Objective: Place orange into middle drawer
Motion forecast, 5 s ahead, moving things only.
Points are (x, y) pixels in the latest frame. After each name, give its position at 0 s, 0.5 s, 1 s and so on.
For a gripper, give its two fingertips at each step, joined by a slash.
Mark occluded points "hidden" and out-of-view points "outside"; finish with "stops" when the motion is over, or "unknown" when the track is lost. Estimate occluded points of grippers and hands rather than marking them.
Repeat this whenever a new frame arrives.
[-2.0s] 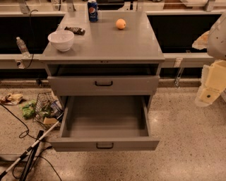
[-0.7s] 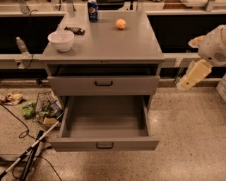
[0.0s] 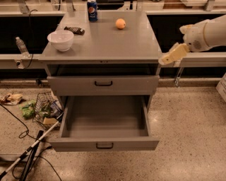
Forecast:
robot gripper: (161, 62)/(181, 29) (146, 49)/(168, 26) (141, 45)/(165, 25) (138, 46)/(163, 27) (129, 42)/(157, 25) (124, 34)/(153, 21) (120, 29)/(150, 18) (120, 27)/(149, 18) (119, 27)/(148, 19) (117, 28)/(146, 19) (115, 30)/(144, 21)

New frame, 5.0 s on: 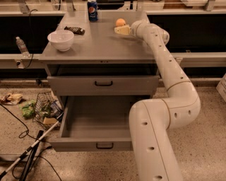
robot gripper: (115, 30)/(144, 21) (113, 31)/(142, 20) (112, 30)/(140, 19) (110, 29)/(138, 18) (110, 29)/(136, 20) (111, 29)/(133, 22) (112, 28)/(128, 22) (107, 29)/(135, 21) (109, 28)/(132, 20) (113, 25)/(127, 20) (118, 23)/(121, 21)

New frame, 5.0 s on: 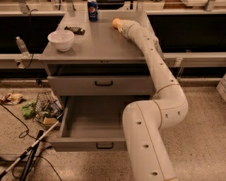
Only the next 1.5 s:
robot gripper: (118, 23)/(121, 21) (119, 22)/(121, 20) (122, 19)/(125, 17) (136, 6)/(138, 5)

